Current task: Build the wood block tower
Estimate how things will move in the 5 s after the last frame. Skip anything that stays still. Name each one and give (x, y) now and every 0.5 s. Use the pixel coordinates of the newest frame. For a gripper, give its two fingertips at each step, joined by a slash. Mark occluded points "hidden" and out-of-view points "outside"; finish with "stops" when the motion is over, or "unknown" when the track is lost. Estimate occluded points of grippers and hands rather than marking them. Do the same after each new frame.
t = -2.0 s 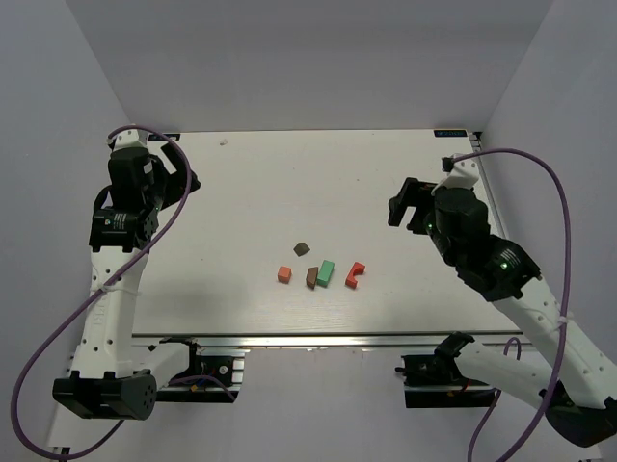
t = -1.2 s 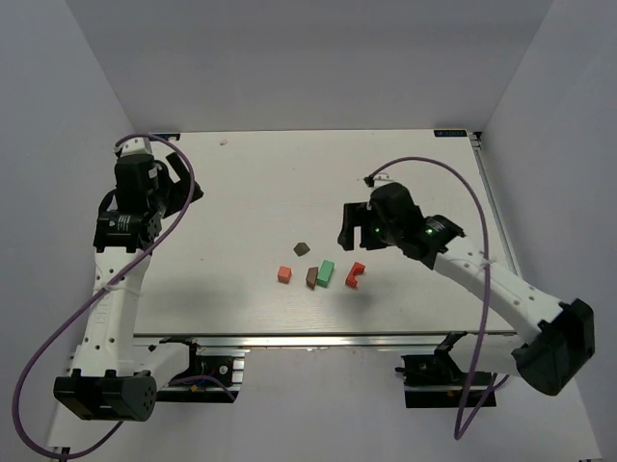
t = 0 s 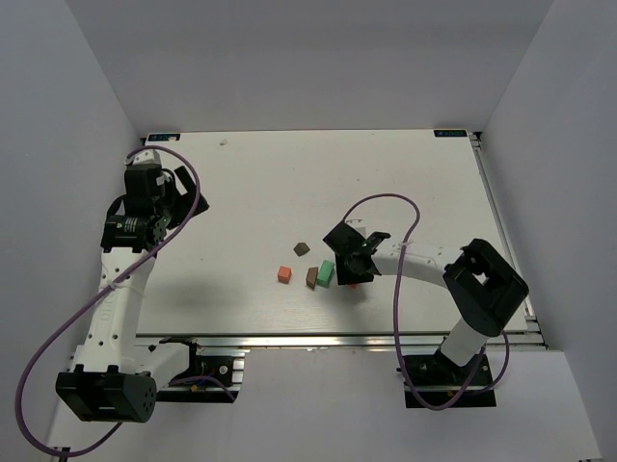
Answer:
red arch block: (355, 274) hidden (320, 260) (329, 261) (332, 268) (333, 274) stops
robot's left gripper: (173, 216)/(203, 200) (189, 215)/(218, 201) (279, 230)/(305, 240) (309, 229)/(321, 257) (332, 255)/(333, 287) (336, 261)/(337, 294) (330, 268)/(331, 285) (331, 269)/(330, 285) (344, 266)/(342, 286) (338, 264)/(338, 290) (336, 270)/(336, 285)
robot's right gripper: (344, 281)/(358, 280) (340, 278)/(351, 276) (321, 270)/(321, 267) (331, 271)/(328, 272) (334, 277)/(331, 278) stops

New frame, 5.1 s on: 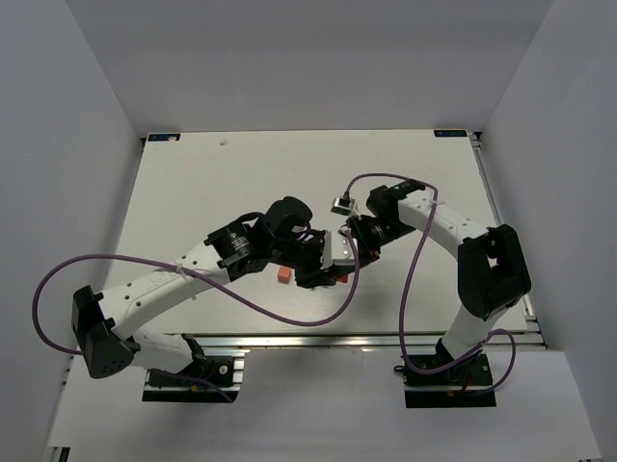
red arch block: (337, 274) (332, 258) (329, 246) hidden (285, 204) (272, 217) (267, 221) stops
robot's left gripper: (336, 267)/(336, 281) (330, 251)/(332, 265) (326, 232)/(333, 244) (317, 213)/(325, 223) (286, 210)/(292, 218) (271, 212)/(275, 219) (267, 219)/(271, 226) (262, 215)/(271, 230) (258, 197)/(273, 216) (242, 147)/(272, 148) (216, 205)/(247, 197)
robot's right gripper: (335, 273)/(333, 275) (358, 245)/(352, 251) (393, 141)/(389, 144) (443, 100)/(479, 96) (445, 162)/(480, 165) (435, 179)/(468, 180) (438, 178)/(471, 180) (439, 178)/(472, 180) (428, 177)/(459, 176) (399, 188)/(424, 188) (325, 274)/(350, 263)

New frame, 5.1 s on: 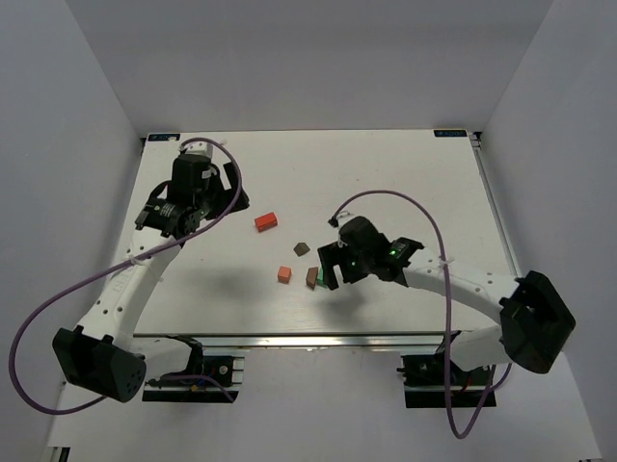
green rectangular block: (326, 273) hidden hidden (338, 266) (338, 266) (336, 265) (335, 264) (334, 259) (333, 251) (335, 246) (338, 242)
robot's left gripper: (215, 207)/(246, 198) (213, 224)/(245, 216) (215, 221)/(246, 213) (220, 221)/(251, 215) (231, 223)/(261, 222) (259, 194)/(284, 206) (263, 190)/(288, 205) (292, 204)/(309, 225) (325, 214)/(329, 241) (333, 234)/(335, 251) (335, 237)/(336, 250)
robot's right gripper: (324, 281)/(350, 269) (321, 288)/(348, 278) (317, 279)/(341, 270) (340, 277)/(361, 272) (338, 272)/(354, 263) (337, 275)/(345, 268) (336, 273)/(344, 267) (329, 265)/(335, 258) (331, 257)/(333, 248) (334, 255)/(336, 245) (337, 252)/(339, 242)

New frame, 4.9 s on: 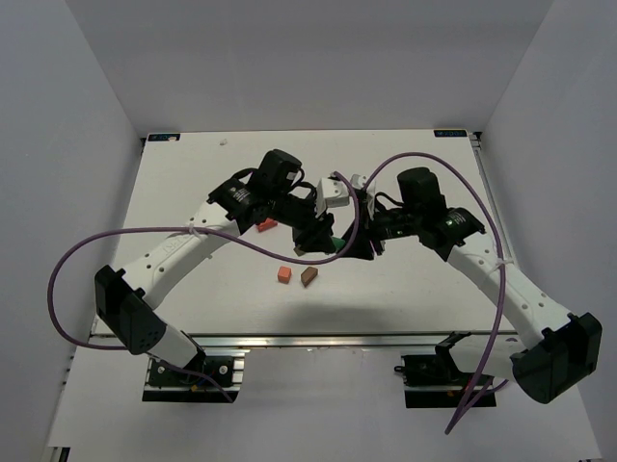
green rectangular block: (337, 244) (339, 239) (340, 235) (339, 236) (327, 234) (282, 209) (265, 205) (262, 207) (263, 214) stops
robot's left gripper: (333, 235)/(335, 250) (337, 236)/(338, 248) (341, 230)/(343, 242) (342, 227)/(343, 239) (327, 225)/(330, 236) (270, 194)/(277, 201) (260, 201)/(267, 207) (261, 202)/(267, 209) (262, 209)/(267, 217) stops
robot's right gripper: (336, 253)/(338, 243) (342, 250)/(343, 239) (347, 243)/(347, 231) (349, 242)/(351, 224) (351, 250)/(358, 218) (351, 247)/(367, 222) (359, 228)/(382, 209) (358, 232)/(381, 214) (360, 233)/(382, 214) stops

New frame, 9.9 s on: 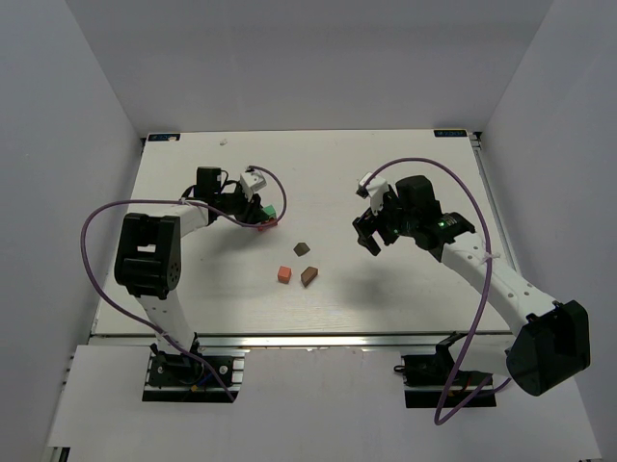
brown trapezoid block: (308, 276) (308, 276) (308, 276) (308, 276) (308, 276) (308, 276) (308, 276) (308, 276) (308, 276) hidden (318, 256)
robot's left gripper: (264, 210)/(268, 217) (264, 211)/(268, 218) (263, 210)/(269, 220) (261, 200)/(272, 217) (254, 187)/(270, 205) (197, 147)/(227, 137) (186, 200)/(216, 185) (192, 212)/(222, 199) (193, 212)/(223, 199) (203, 214)/(232, 202) (254, 204)/(278, 205)
robot's right gripper: (359, 240)/(378, 218) (359, 240)/(378, 218) (359, 241)/(378, 219) (358, 242)/(377, 220) (358, 238)/(378, 216) (331, 273)/(353, 253) (311, 287)/(329, 265) (302, 287)/(318, 266) (301, 286)/(315, 268) (300, 283)/(310, 268) (314, 264)/(316, 250)

